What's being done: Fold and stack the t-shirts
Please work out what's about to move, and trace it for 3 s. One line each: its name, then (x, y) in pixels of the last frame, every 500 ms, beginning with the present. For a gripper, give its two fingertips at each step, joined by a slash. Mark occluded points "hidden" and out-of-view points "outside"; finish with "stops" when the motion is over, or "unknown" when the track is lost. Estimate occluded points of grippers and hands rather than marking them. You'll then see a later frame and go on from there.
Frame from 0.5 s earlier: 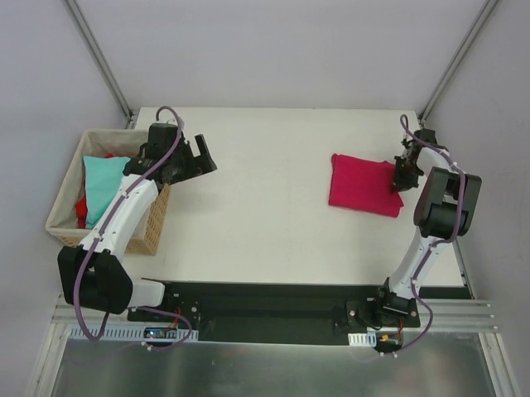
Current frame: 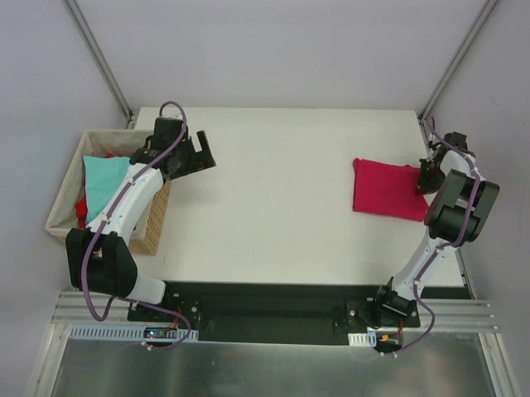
robot's left gripper: (188, 171)/(214, 163) (187, 166)/(214, 158) (186, 153)/(214, 148) (187, 173)/(213, 165) (191, 169)/(217, 161) stops
robot's right gripper: (419, 193)/(419, 193) (429, 192)/(431, 192) (424, 141)/(455, 150) (394, 165)/(418, 179) (388, 174)/(410, 192) (389, 174)/(411, 192) (392, 172)/(414, 190)

